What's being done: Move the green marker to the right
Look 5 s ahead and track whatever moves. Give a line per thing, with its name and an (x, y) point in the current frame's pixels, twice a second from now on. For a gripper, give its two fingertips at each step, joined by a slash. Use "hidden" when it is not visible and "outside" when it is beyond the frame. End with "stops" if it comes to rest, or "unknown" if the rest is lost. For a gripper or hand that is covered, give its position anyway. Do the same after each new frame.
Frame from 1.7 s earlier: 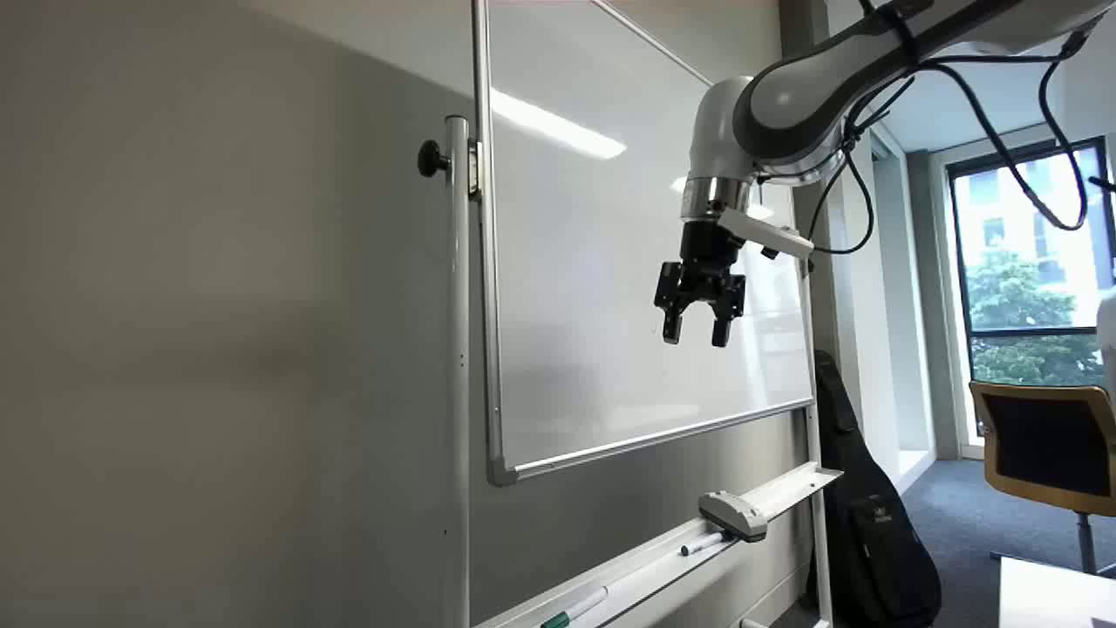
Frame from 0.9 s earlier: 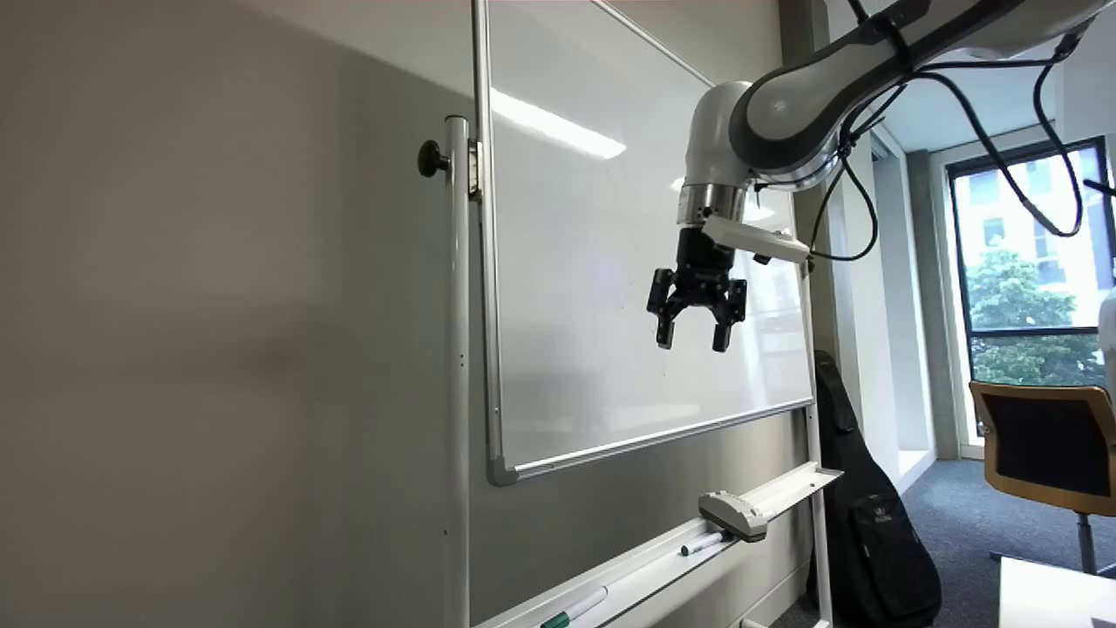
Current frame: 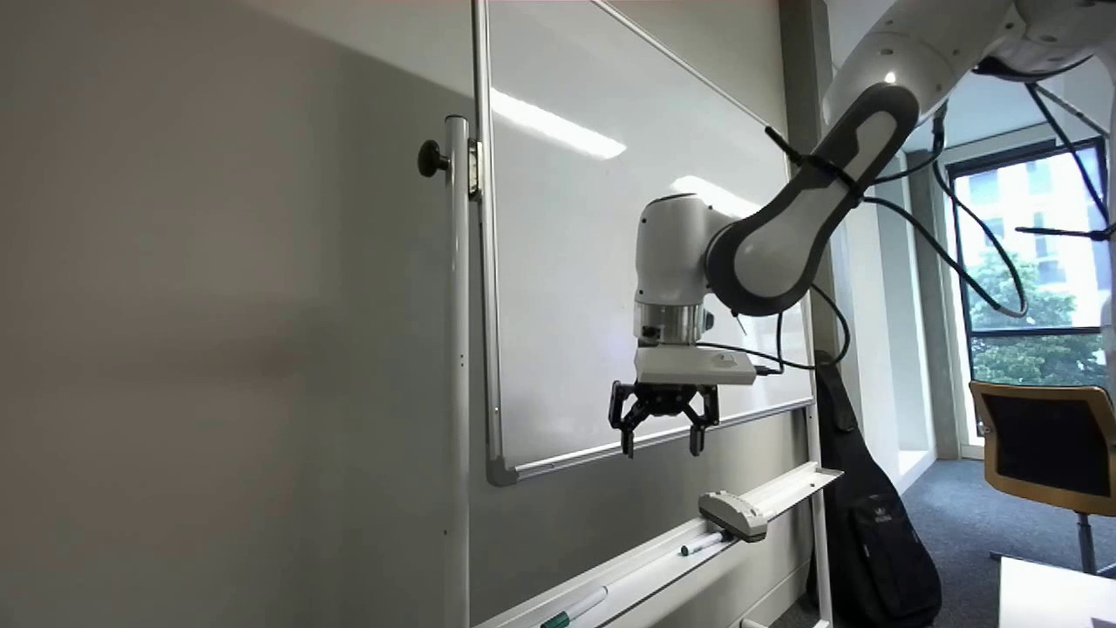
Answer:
gripper: (689, 452)/(629, 454) (685, 468)/(625, 470) (685, 467)/(625, 470) (676, 490)/(617, 491) (648, 529)/(590, 520) (636, 534)/(582, 516) (636, 538)/(582, 519) (645, 567)/(589, 548) (631, 590)/(577, 569) (619, 589)/(568, 564) (609, 600)/(576, 583)

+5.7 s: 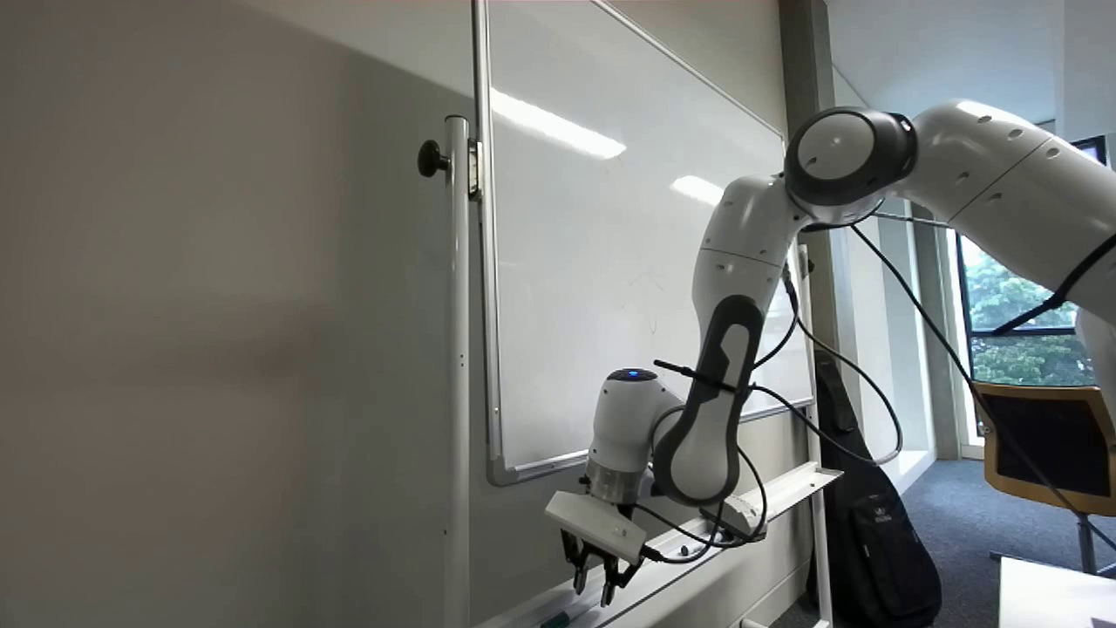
white marker with green cap: (575, 609) (575, 609) (575, 609) (575, 609) (575, 609) (575, 609) (576, 608) (581, 605) (587, 597) (605, 593) (633, 590)
gripper: (602, 602)/(580, 591) (602, 602)/(578, 590) (601, 604)/(577, 591) (602, 619)/(575, 603) (586, 614)/(575, 606) (585, 612)/(574, 605) (584, 608)/(572, 602) (592, 605)/(580, 600) (597, 594)/(584, 590) (614, 583)/(603, 582) (639, 593)/(627, 593)

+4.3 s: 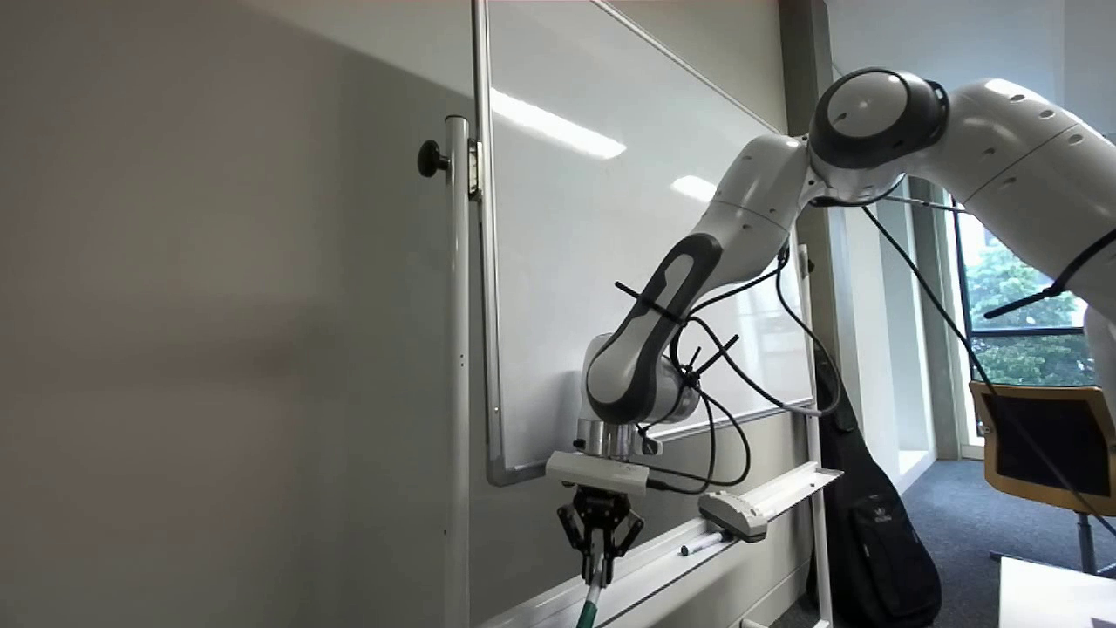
white marker with green cap: (593, 593) (627, 593) (644, 586) (667, 554) (705, 522) (724, 514) (703, 517) (666, 520) (668, 525) (681, 536) (677, 538)
gripper: (604, 586)/(590, 583) (634, 591)/(623, 590) (646, 585)/(634, 585) (671, 540)/(660, 541) (709, 513)/(698, 514) (742, 497)/(732, 498) (709, 513)/(700, 511) (672, 515)/(664, 510) (684, 516)/(677, 512) (694, 528)/(687, 523) (686, 527)/(679, 522)

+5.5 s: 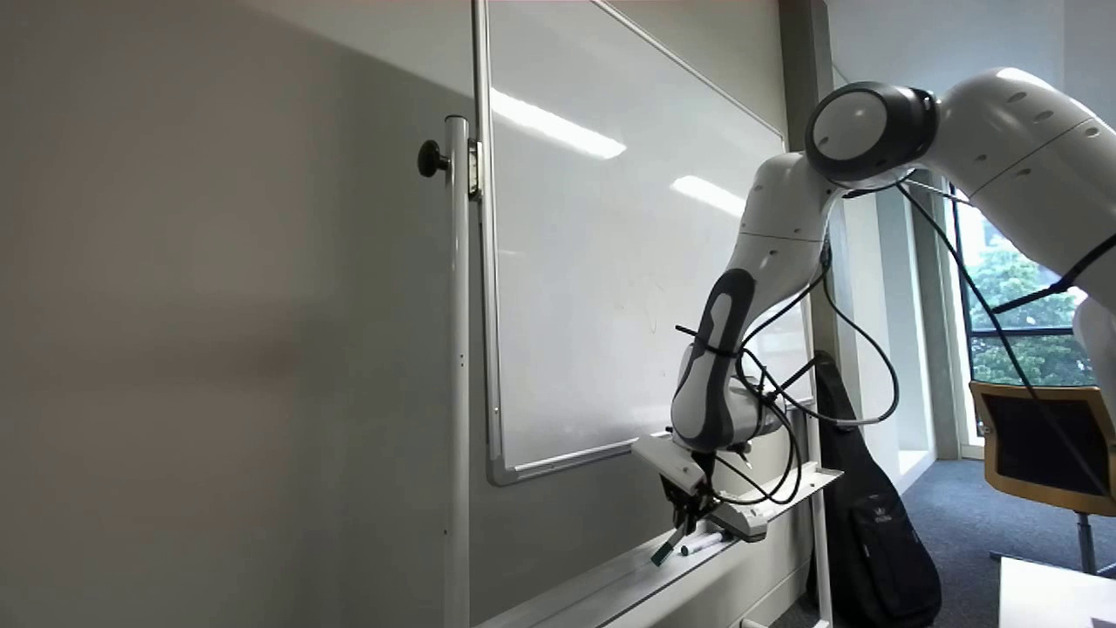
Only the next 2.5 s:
gripper: (687, 532)/(679, 527) (691, 539)/(683, 534) (694, 542)/(677, 530) (710, 551)/(671, 528) (732, 575)/(679, 566) (766, 532)/(710, 543)

